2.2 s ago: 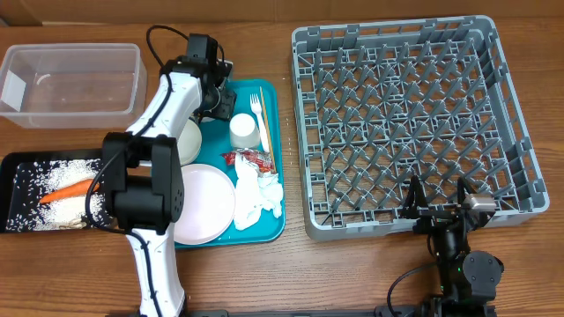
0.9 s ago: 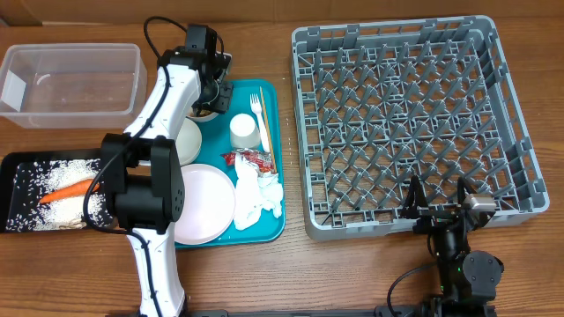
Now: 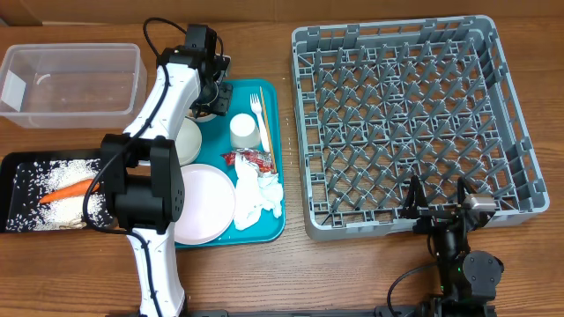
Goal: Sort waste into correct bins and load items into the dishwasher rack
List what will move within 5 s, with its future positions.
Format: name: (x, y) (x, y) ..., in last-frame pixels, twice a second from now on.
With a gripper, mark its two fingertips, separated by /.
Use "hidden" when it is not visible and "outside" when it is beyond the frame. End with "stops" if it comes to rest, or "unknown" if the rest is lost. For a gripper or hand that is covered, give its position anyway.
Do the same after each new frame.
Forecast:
small pink bowl: (199, 100) (199, 100) (199, 100) (196, 86) (192, 72) (158, 95) (117, 127) (75, 158) (82, 165) (80, 162) (72, 159)
robot's left gripper: (209, 104)/(224, 107) (209, 105)/(225, 108) (214, 107)/(220, 108) (217, 91)/(217, 91) (219, 66)/(220, 66) (144, 66)/(145, 66) (80, 90)/(80, 90) (50, 138)/(50, 138) (73, 149)/(73, 149) (69, 143)/(69, 143) (53, 147)/(53, 147)

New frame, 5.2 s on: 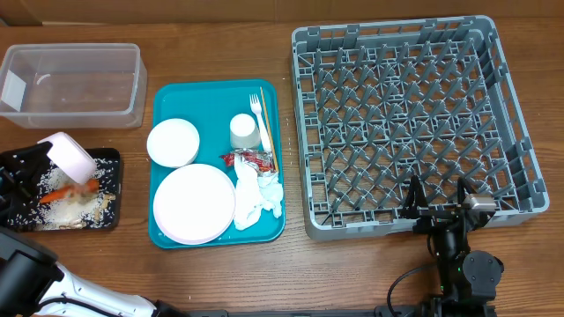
small pink bowl: (69, 158) (68, 157) (66, 156) (65, 155) (74, 149) (102, 119) (141, 90) (162, 81) (178, 82) (180, 93) (177, 96)
robot's left gripper: (51, 144)/(51, 144) (47, 139)/(47, 139) (46, 139)/(45, 139) (46, 141)/(46, 141) (56, 139)/(56, 139) (87, 105)/(87, 105) (174, 73)/(174, 73) (209, 68)/(209, 68) (208, 80)/(209, 80) (210, 92)/(210, 92) (196, 94)/(203, 93)

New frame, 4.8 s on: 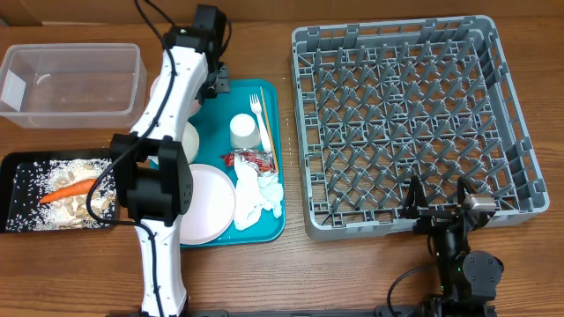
robot's left gripper: (200, 93)/(204, 93) (196, 97)/(201, 96) (188, 70)/(233, 58) (197, 96)/(243, 84) (132, 145)/(182, 124) (84, 155)/(129, 122) stops
robot's right gripper: (414, 177)/(459, 178) (414, 177)/(459, 179) (414, 177)/(459, 178) (414, 177)/(459, 179) (414, 177)/(459, 178) (414, 177)/(459, 179) (414, 177)/(459, 178) (414, 177)/(459, 178) (404, 179)/(446, 175) (369, 224)/(373, 203) (383, 244)/(385, 207)

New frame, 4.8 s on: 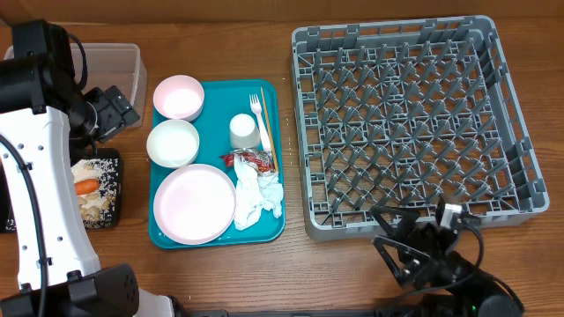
robot's left gripper: (84, 155)/(129, 122) (84, 155)/(129, 122) (84, 155)/(129, 122) (84, 155)/(129, 122) (84, 155)/(129, 122) (110, 146)/(150, 112) (208, 161)/(254, 154) (235, 199)/(272, 190) (244, 202)/(279, 193) stops
robot's right gripper: (376, 238)/(375, 207) (390, 224)/(402, 184) (389, 155)/(412, 133) (417, 126)/(464, 133) (481, 129)/(539, 155) (486, 129)/(545, 157) stops

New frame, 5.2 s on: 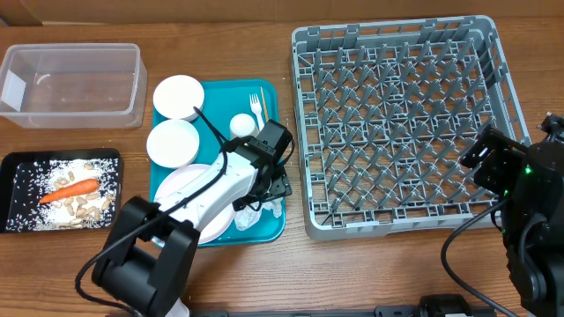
crumpled white napkin: (256, 194) (259, 191) (261, 188) (253, 171) (230, 130) (165, 91) (89, 51) (92, 97) stops
robot's left gripper: (246, 200)/(278, 190) (251, 200)/(271, 194) (260, 197)/(260, 197) (266, 170)/(266, 170) (234, 133)/(234, 133) (126, 59)/(127, 58) (80, 66)/(88, 54) (77, 70)/(101, 35) (172, 104)/(201, 71) (242, 145)/(283, 123) (245, 162)/(279, 134)

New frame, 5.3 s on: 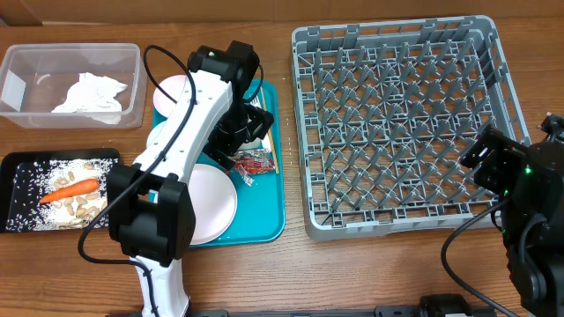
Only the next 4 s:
red foil wrapper: (248, 164) (248, 164) (248, 165) (252, 173) (256, 184) (256, 157) (230, 130) (164, 104) (99, 78)
robot's left gripper: (233, 169)/(260, 138) (242, 179)/(267, 148) (242, 180)/(262, 157) (253, 172)/(253, 172) (246, 188)/(246, 187) (250, 171)/(250, 171) (216, 115)/(216, 114) (90, 54)/(90, 54) (52, 87)/(60, 49)

